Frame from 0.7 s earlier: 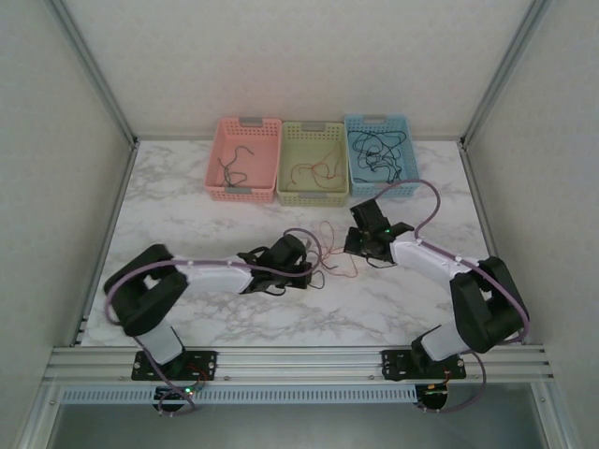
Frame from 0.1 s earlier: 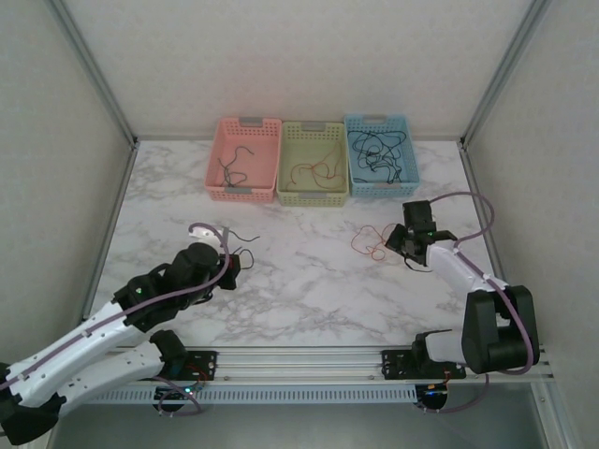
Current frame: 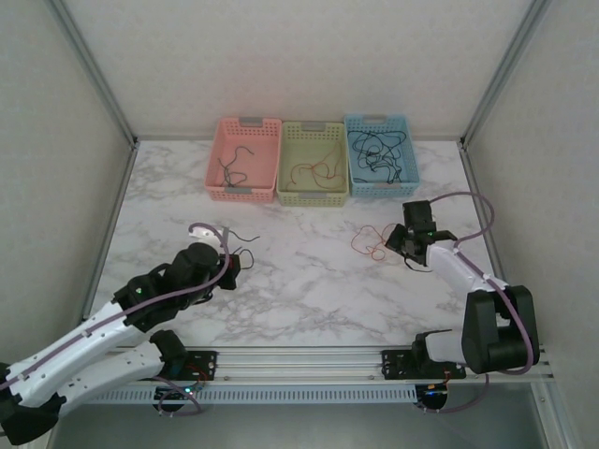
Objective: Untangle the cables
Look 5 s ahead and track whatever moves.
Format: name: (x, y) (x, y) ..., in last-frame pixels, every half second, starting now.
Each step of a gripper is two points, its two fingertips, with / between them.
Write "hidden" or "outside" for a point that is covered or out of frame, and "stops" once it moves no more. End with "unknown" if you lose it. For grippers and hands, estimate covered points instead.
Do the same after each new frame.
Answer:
red cable: (374, 243) (373, 244) (372, 244) (371, 244) (371, 244) (357, 239) (334, 231) (320, 148) (314, 90) (309, 59) (307, 47)
black cable: (241, 251) (285, 222) (329, 193) (370, 166) (375, 168) stops
robot's left gripper: (236, 256)/(236, 256) (283, 215)/(283, 215) (363, 148)/(363, 148) (371, 168)/(372, 168) (369, 167)/(383, 166) (338, 145)/(353, 148) (252, 229)/(269, 231) (208, 252)/(226, 253) (196, 253)/(216, 253) stops
robot's right gripper: (399, 243)/(400, 243) (395, 240)/(396, 241) (397, 246)/(397, 246) (397, 248)/(397, 248) (397, 248)/(397, 248) (392, 245)/(392, 245) (363, 207)/(363, 207) (341, 117)/(341, 118) (333, 38)/(334, 38) (334, 9)/(335, 9) outside

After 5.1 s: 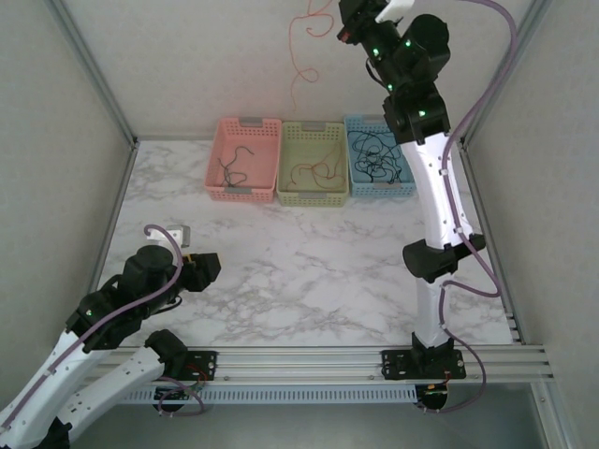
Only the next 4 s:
red cable: (307, 45) (303, 126) (313, 158) (316, 171) stops
robot's left gripper: (196, 254)/(215, 254) (196, 254)/(215, 254) (196, 254)/(215, 254) (180, 243)/(217, 234) (174, 231)/(212, 223) (152, 237)/(186, 226) (167, 225)/(200, 218) (171, 219)/(203, 214) (172, 219)/(204, 214)
robot's right gripper: outside (320, 67)/(320, 67) (317, 135)/(326, 138) (321, 141)/(339, 144) (385, 216)/(415, 219) (415, 232)/(441, 240) (409, 220)/(430, 225) (397, 217)/(429, 222) (396, 217)/(428, 222)

